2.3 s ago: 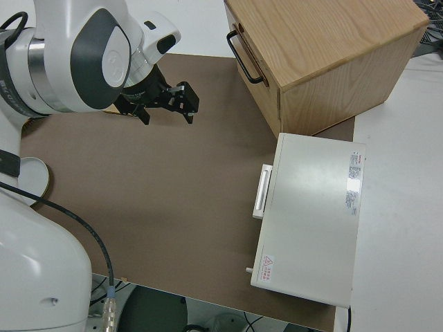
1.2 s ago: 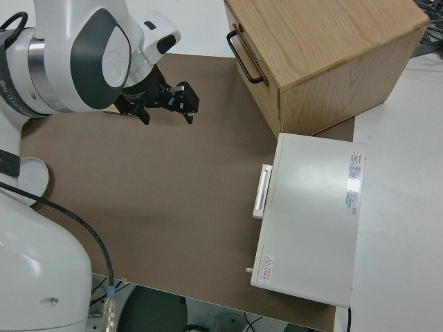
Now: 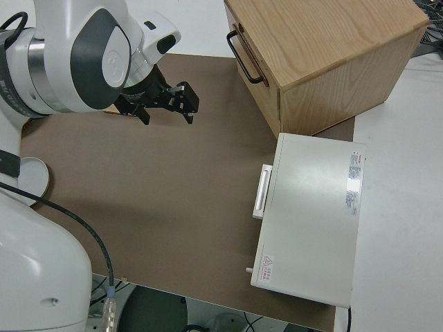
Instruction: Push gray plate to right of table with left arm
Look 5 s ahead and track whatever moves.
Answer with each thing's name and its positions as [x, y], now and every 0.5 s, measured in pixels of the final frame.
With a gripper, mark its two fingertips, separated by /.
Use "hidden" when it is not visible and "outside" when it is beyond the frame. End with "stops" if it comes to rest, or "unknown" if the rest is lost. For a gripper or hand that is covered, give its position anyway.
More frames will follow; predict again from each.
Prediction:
gray plate: [25, 183] [25, 183] [25, 183] [25, 183] [25, 183] [25, 183] [25, 183] [25, 183] [25, 184] [26, 184] [45, 186]
left gripper: outside outside outside [8, 182]/[0, 193] [7, 183]/[1, 192] [6, 185]/[1, 191] [5, 186]/[2, 190] [5, 187]/[2, 190] [4, 187]/[2, 190] [5, 187]/[3, 189] [24, 189]/[22, 191]

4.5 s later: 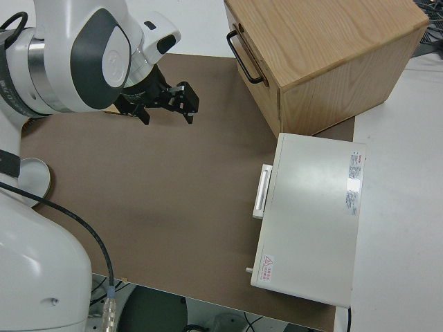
gray plate: [26, 184] [46, 186] [70, 190] [93, 193] [116, 197] [128, 198] [140, 199] [150, 199] stops
left gripper: [6, 187]/[3, 189] [26, 189]/[23, 191] [48, 194]/[46, 197] [71, 200]/[69, 203] [94, 206]/[92, 209] [106, 208]/[104, 210] [117, 209]/[115, 212] [125, 207]/[120, 211] [116, 191]/[99, 201] [81, 164]/[58, 177] [44, 140]/[19, 152]

